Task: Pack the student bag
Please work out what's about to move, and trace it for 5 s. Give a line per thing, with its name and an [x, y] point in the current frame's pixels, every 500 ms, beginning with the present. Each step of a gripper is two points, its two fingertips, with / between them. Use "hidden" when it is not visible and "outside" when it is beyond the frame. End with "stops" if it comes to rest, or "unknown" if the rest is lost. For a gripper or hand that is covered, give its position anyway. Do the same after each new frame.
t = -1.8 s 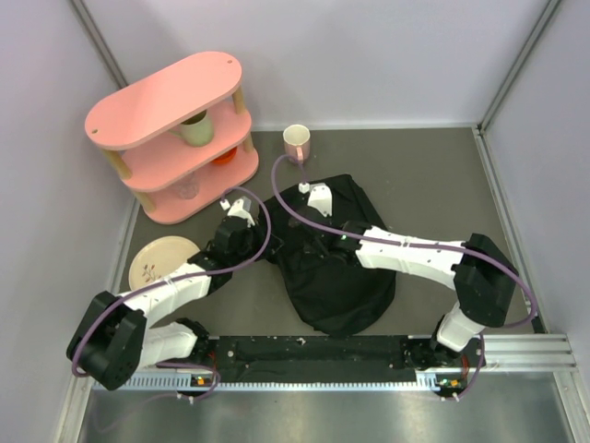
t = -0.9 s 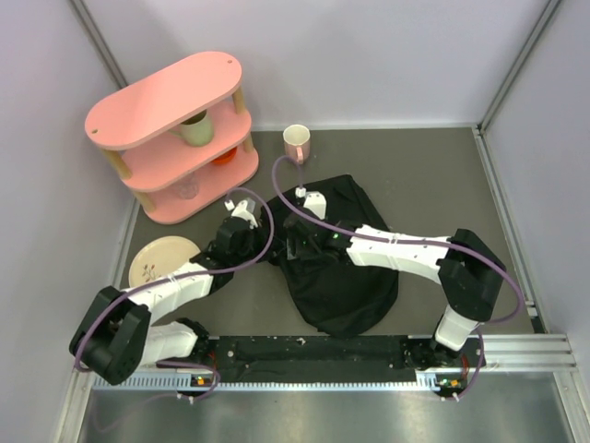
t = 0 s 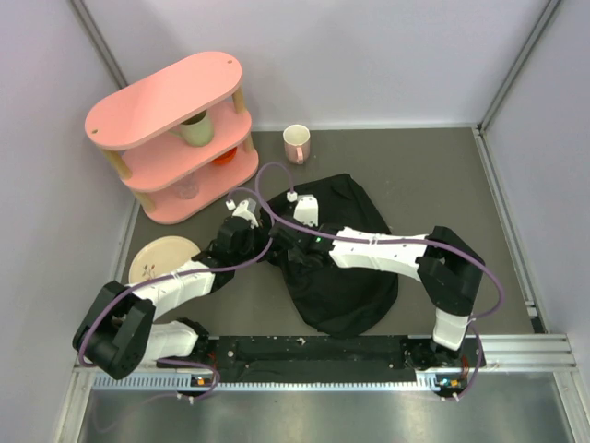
robot's left gripper: [285, 246]/[286, 245] [285, 245]/[286, 245] [285, 248]/[292, 246] [292, 264]/[295, 262] [295, 262]/[295, 262] [290, 264]/[290, 264] stops
robot's right gripper: [298, 250]/[305, 249] [304, 248]/[304, 248] [306, 247]/[306, 247] [307, 248]/[307, 248] [313, 247]/[313, 247] [321, 242]/[322, 242] [300, 250]/[313, 249] [296, 248]/[302, 247] [294, 250]/[294, 250] stops

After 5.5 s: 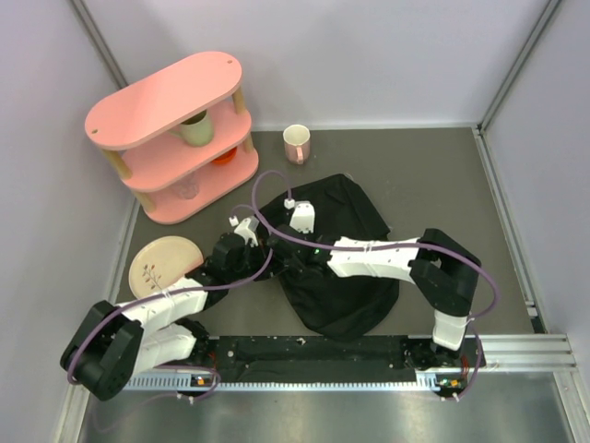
robot's right gripper: [294, 251]/[294, 251] [305, 249]/[305, 249] [313, 246]/[313, 246] [324, 240]/[324, 240] [346, 229]/[346, 229] [373, 225]/[373, 225] [346, 227]/[353, 229] [341, 240]/[348, 242] [338, 237]/[346, 239] [334, 232]/[341, 234] [333, 228]/[337, 229]

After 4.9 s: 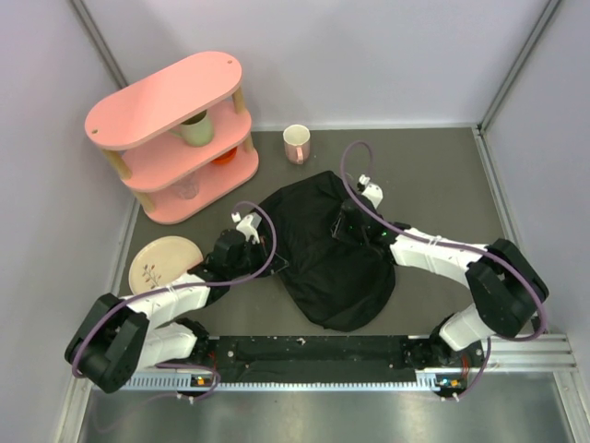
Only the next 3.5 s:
robot's right gripper: [333, 228]/[338, 229] [331, 226]/[335, 227] [326, 225]/[335, 226] [329, 224]/[329, 224] [342, 219]/[342, 219] [355, 213]/[355, 213] [366, 204]/[388, 213] [359, 233]/[379, 243]

